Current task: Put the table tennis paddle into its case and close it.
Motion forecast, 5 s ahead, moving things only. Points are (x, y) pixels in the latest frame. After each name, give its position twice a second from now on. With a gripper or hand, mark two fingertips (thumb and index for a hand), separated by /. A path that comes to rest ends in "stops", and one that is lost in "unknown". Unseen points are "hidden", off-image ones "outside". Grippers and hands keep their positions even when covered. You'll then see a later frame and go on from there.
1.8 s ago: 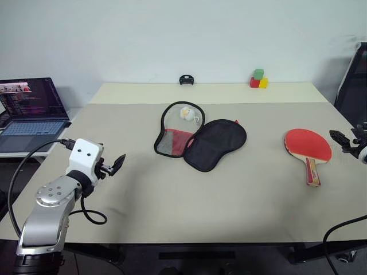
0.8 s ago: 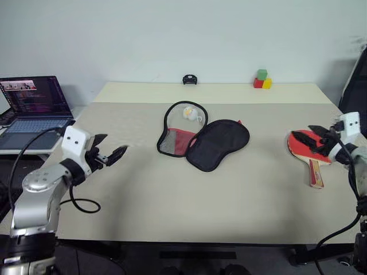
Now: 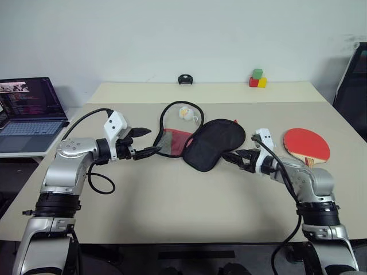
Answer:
red and black paddle case: (199, 137) (198, 137) (197, 142) (196, 146) (196, 154) (198, 160) (200, 166) (199, 165) (198, 164) (200, 162) (200, 160)
white keychain charm: (186, 113) (186, 113) (186, 115) (187, 117) (186, 121) (184, 125) (182, 128) stops
left gripper: (162, 148)/(151, 131) (161, 148)/(151, 130) (165, 151)/(156, 132) (168, 155)/(162, 135) (173, 159)/(167, 138) (176, 161)/(170, 140) (178, 163)/(173, 142) (177, 163)/(172, 142) (177, 163)/(172, 142) (177, 161)/(171, 139) (177, 158)/(171, 137)
right gripper: (221, 154)/(236, 151) (205, 156)/(220, 156) (201, 163)/(211, 163) (198, 170)/(202, 170) (205, 176)/(209, 175) (213, 179)/(217, 178) (221, 182)/(225, 180) (218, 169)/(223, 168) (222, 160)/(227, 160) (228, 154)/(232, 153) (231, 147)/(235, 146)

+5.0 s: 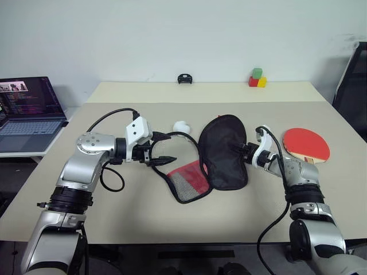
red table tennis paddle: (307, 151) (307, 151) (307, 151) (307, 151) (307, 151) (307, 151) (307, 151) (307, 151) (306, 151) (303, 149) (292, 145)
red and black paddle case: (200, 160) (206, 155) (212, 152) (217, 150) (221, 149) stops
white keychain charm: (182, 128) (185, 126) (190, 124) (195, 121) (198, 121) stops
left gripper: (177, 158)/(171, 137) (178, 155)/(171, 134) (179, 153)/(172, 133) (179, 152)/(172, 131) (179, 151)/(172, 131) (179, 150)/(172, 130) (181, 150)/(174, 129) (197, 145)/(191, 124) (208, 143)/(203, 122) (206, 143)/(201, 122) (198, 142)/(191, 121)
right gripper: (231, 147)/(235, 146) (239, 142)/(243, 140) (243, 143)/(246, 141) (247, 144)/(250, 142) (249, 142)/(253, 143) (258, 139)/(266, 142) (284, 143)/(302, 143) (295, 155)/(313, 154) (296, 162)/(313, 161) (298, 163)/(310, 162) (291, 161)/(298, 159)

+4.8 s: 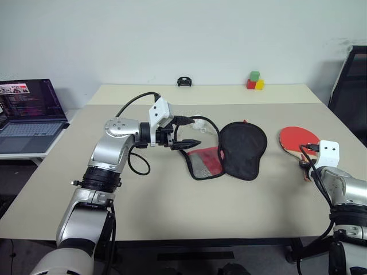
red table tennis paddle: (302, 148) (278, 142) (253, 135) (244, 136) (245, 139) (244, 141) (244, 142) (244, 143) (245, 143) (249, 144) (251, 144)
red and black paddle case: (220, 148) (221, 148) (222, 148) (223, 148) (222, 148) (221, 148) (221, 148) (221, 148) (222, 148) (227, 148) (231, 147)
white keychain charm: (197, 122) (198, 121) (199, 120) (199, 120) (198, 120) (198, 120) (198, 120) (198, 120) (199, 120) (204, 120) (206, 119)
left gripper: (201, 142)/(195, 121) (193, 141)/(186, 121) (186, 140)/(177, 120) (182, 140)/(173, 121) (182, 141)/(173, 122) (181, 141)/(171, 123) (176, 141)/(165, 125) (171, 141)/(158, 127) (172, 146)/(158, 137) (181, 149)/(167, 143) (197, 146)/(183, 141)
right gripper: (300, 163)/(308, 162) (276, 158)/(284, 156) (252, 153)/(260, 151) (242, 154)/(250, 153) (242, 158)/(250, 157) (240, 157)/(250, 154) (239, 149)/(252, 142) (238, 142)/(253, 130) (241, 138)/(256, 125) (243, 136)/(258, 122) (245, 135)/(261, 121)

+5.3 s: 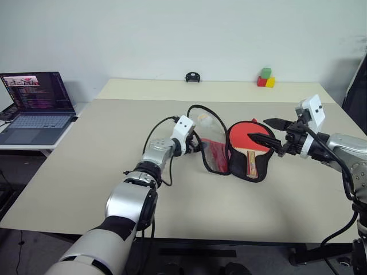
red table tennis paddle: (250, 144) (248, 143) (247, 143) (245, 143) (245, 143) (243, 142) (238, 142) (224, 151) (210, 160) (211, 170) (216, 180)
red and black paddle case: (231, 145) (248, 148) (247, 148) (245, 148) (245, 148) (243, 148) (238, 147) (224, 156) (210, 165) (212, 176) (217, 187)
white keychain charm: (205, 119) (202, 119) (201, 120) (200, 120) (200, 120) (198, 120) (194, 120) (192, 125) (191, 129) (191, 135) (191, 141)
left gripper: (208, 144)/(194, 139) (246, 139)/(232, 126) (235, 130)/(223, 116) (199, 133)/(191, 116) (197, 131)/(188, 114) (197, 131)/(187, 113) (188, 135)/(179, 119) (179, 167)/(173, 148) (170, 199)/(167, 177) (169, 210)/(167, 186) (169, 213)/(167, 188)
right gripper: (247, 135)/(263, 120) (264, 131)/(282, 119) (262, 142)/(281, 135) (257, 150)/(274, 146) (253, 154)/(270, 151) (248, 154)/(264, 152) (243, 154)/(247, 154) (230, 163)/(234, 163) (216, 173)/(221, 172) (219, 184)/(224, 183) (225, 195)/(230, 194)

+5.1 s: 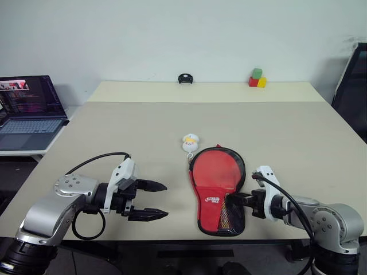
white keychain charm: (190, 143) (193, 144) (194, 144) (194, 144) (193, 144) (193, 144) (192, 143) (194, 143) (196, 142) (203, 139) (210, 136)
left gripper: (169, 214)/(167, 188) (170, 215)/(169, 189) (171, 215)/(170, 190) (171, 192)/(166, 172) (171, 170)/(161, 155) (184, 156)/(171, 145) (202, 148)/(187, 139) (199, 147)/(189, 141) (199, 146)/(192, 141) (205, 144)/(199, 140) (211, 142)/(206, 138)
right gripper: (227, 198)/(231, 197) (228, 201)/(233, 199) (235, 206)/(248, 202) (222, 195)/(234, 185) (208, 183)/(220, 169) (204, 178)/(216, 164) (199, 177)/(212, 163) (201, 176)/(215, 163) (206, 175)/(220, 163) (207, 177)/(221, 167) (208, 179)/(222, 171)

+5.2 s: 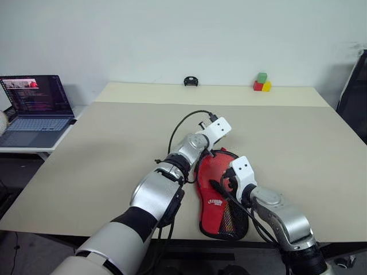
white keychain charm: (213, 135) (228, 138) (232, 142) (229, 146) (227, 142) (232, 145) stops
white plush toy: (2, 123) (7, 154) (9, 176) hidden hidden hidden hidden hidden hidden hidden hidden
left gripper: (214, 142)/(209, 137) (227, 144)/(223, 140) (231, 148)/(227, 143) (226, 149)/(220, 144) (215, 136)/(205, 127) (208, 146)/(199, 135) (215, 165)/(208, 152) (225, 174)/(218, 160) (228, 175)/(221, 161) stops
right gripper: (209, 180)/(222, 172) (210, 181)/(224, 173) (210, 182)/(223, 174) (208, 182)/(221, 173) (206, 180)/(219, 172) (214, 184)/(229, 175) (232, 172)/(247, 162) (241, 150)/(256, 140) (231, 136)/(247, 129) (222, 136)/(238, 132) (218, 142)/(234, 137)
human hand: outside (1, 139)/(31, 149) (1, 163)/(33, 166) (0, 164)/(15, 166) outside outside outside outside outside outside outside

